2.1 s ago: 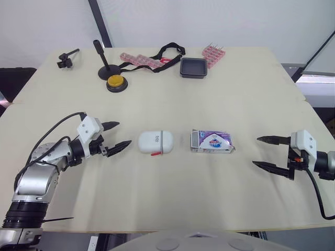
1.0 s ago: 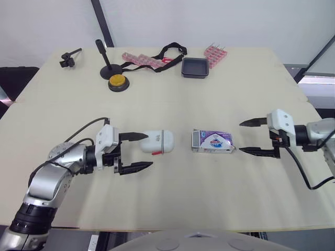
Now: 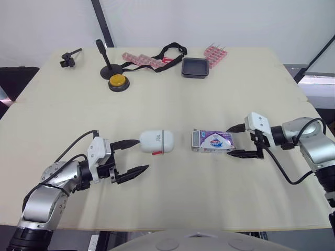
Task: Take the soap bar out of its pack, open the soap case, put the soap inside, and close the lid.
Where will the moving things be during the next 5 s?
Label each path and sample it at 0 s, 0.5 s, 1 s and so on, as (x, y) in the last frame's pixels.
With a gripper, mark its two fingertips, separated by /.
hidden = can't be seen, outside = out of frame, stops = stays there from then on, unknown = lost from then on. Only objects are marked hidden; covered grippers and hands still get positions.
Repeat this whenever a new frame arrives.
purple and white soap carton: (212, 142) (211, 141) (210, 141) (210, 142) (211, 146) (211, 146) (215, 156) (222, 140) (232, 126) (253, 116) (277, 103)
purple soap bar: hidden hidden hidden hidden hidden hidden (214, 166) (216, 149) (218, 135) (221, 136) (221, 136)
left gripper: (140, 141)/(149, 166) (141, 142)/(150, 166) (143, 142)/(152, 166) (144, 143)/(153, 167) (145, 143)/(153, 168) (145, 144)/(153, 168) (146, 144)/(155, 169) (147, 144)/(156, 169) (147, 144)/(156, 168) (149, 143)/(157, 167) (150, 143)/(159, 168)
right gripper: (226, 131)/(226, 153) (226, 132)/(224, 148) (226, 134)/(224, 145) (226, 134)/(224, 145) (227, 138)/(226, 149) (227, 138)/(227, 149) (229, 140)/(229, 145) (238, 126)/(238, 131) (249, 113)/(248, 118) (270, 102)/(269, 108) (297, 99)/(294, 104)

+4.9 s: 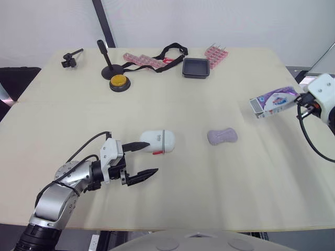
purple and white soap carton: (275, 101) (280, 110) (274, 113) (270, 113) (271, 115) stops
left gripper: (150, 144)/(159, 168) (151, 142)/(160, 167) (151, 143)/(160, 167) (151, 142)/(160, 167) (151, 140)/(159, 164) (149, 132)/(154, 156) (151, 131)/(155, 155) (154, 130)/(155, 153) (155, 131)/(155, 153) stops
right gripper: (296, 95)/(294, 100) (296, 109)/(292, 114) (291, 114)/(285, 120) (289, 119)/(277, 125) (272, 125)/(262, 136) (234, 130)/(233, 157) (234, 137)/(232, 164) (234, 143)/(231, 170) (234, 146)/(231, 173) (235, 148)/(231, 175) (236, 149)/(232, 176)

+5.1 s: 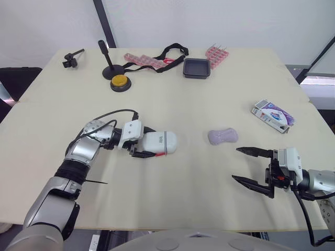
white soap case body: (154, 143) (162, 141) (169, 139) (175, 137) (175, 138) (177, 137) (177, 137) (176, 137) (176, 137) (175, 137) (173, 138)
white soap case lid: (172, 143) (180, 140) (189, 138) (196, 136) (196, 137) (201, 137) (232, 137) (270, 138) (262, 136) (255, 134) (256, 134)
left gripper: (157, 132)/(157, 154) (165, 129)/(165, 153) (173, 126)/(174, 151) (180, 123)/(180, 150) (180, 124)/(180, 151) (181, 123)/(182, 151) (180, 123)/(182, 151) (178, 124)/(181, 151) (178, 124)/(181, 151) (177, 124)/(181, 151) (175, 125)/(178, 151)
right gripper: (236, 149)/(232, 176) (219, 145)/(218, 163) (202, 140)/(204, 150) (189, 136)/(193, 140) (190, 136)/(193, 140) (195, 136)/(198, 140) (231, 134)/(229, 142) (274, 132)/(266, 146) (266, 129)/(259, 146) (258, 126)/(252, 147) (249, 118)/(243, 140)

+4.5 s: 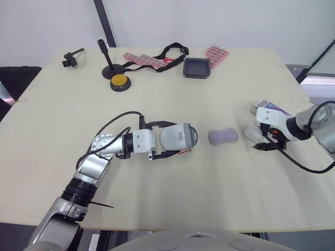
white soap case body: (175, 137) (173, 138) (171, 138) (171, 139) (178, 136) (174, 137) (158, 136) (159, 136) (157, 135) stops
grey ribbed soap tray: (181, 137) (179, 137) (176, 138) (175, 140) (187, 140) (192, 142) (191, 142) stops
left gripper: (177, 124)/(181, 151) (175, 125)/(178, 151) (173, 126)/(175, 151) (171, 127)/(171, 150) (178, 125)/(176, 146) (175, 126)/(173, 146) (160, 125)/(158, 146) (161, 124)/(159, 146) (159, 118)/(157, 141) (150, 137)/(156, 162) (145, 155)/(153, 182)
right gripper: (258, 126)/(252, 147) (249, 118)/(243, 140) (240, 117)/(233, 141) (229, 151)/(224, 178) (230, 152)/(224, 179) (231, 150)/(225, 176) (231, 149)/(226, 175) (230, 148)/(224, 173) (229, 149)/(224, 175) (226, 142)/(223, 169) (222, 135)/(222, 161)

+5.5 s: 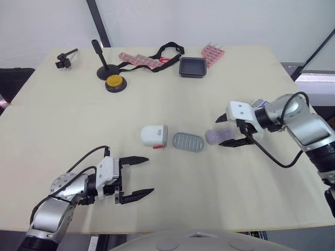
purple soap bar: (221, 136) (221, 136) (221, 136) (218, 135) (199, 137) (188, 140) (188, 141) stops
left gripper: (149, 159)/(154, 189) (149, 154)/(156, 183) (149, 151)/(157, 179) (151, 147)/(160, 175) (150, 144)/(159, 170) (149, 142)/(159, 168) (149, 142)/(159, 168) (149, 143)/(159, 168) (145, 131)/(153, 155) (150, 119)/(150, 143) (158, 124)/(155, 147)
right gripper: (215, 122)/(218, 144) (215, 124)/(218, 145) (215, 126)/(220, 146) (211, 127)/(214, 142) (195, 130)/(194, 144) (185, 132)/(182, 147) (184, 132)/(181, 148) (184, 131)/(181, 149) (213, 133)/(207, 156) (232, 155)/(224, 180) (234, 156)/(225, 180)

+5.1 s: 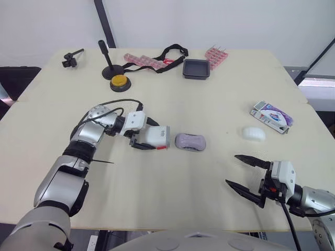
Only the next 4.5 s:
white soap case body: (157, 136) (158, 136) (157, 137) (156, 138) (155, 140) (155, 140) (155, 140) (157, 140) (161, 140) (164, 141)
left gripper: (160, 125)/(157, 148) (161, 125)/(158, 147) (160, 126)/(158, 148) (160, 127)/(158, 149) (159, 128)/(158, 150) (159, 129)/(158, 151) (159, 129)/(158, 151) (161, 129)/(159, 151) (164, 129)/(163, 151) (167, 130)/(166, 152)
right gripper: (234, 156)/(225, 180) (233, 157)/(225, 181) (230, 145)/(222, 169) (221, 133)/(215, 157) (195, 125)/(193, 148) (191, 132)/(189, 153) (191, 133)/(188, 152) (191, 132)/(189, 150) (189, 132)/(189, 150) (186, 133)/(186, 150)

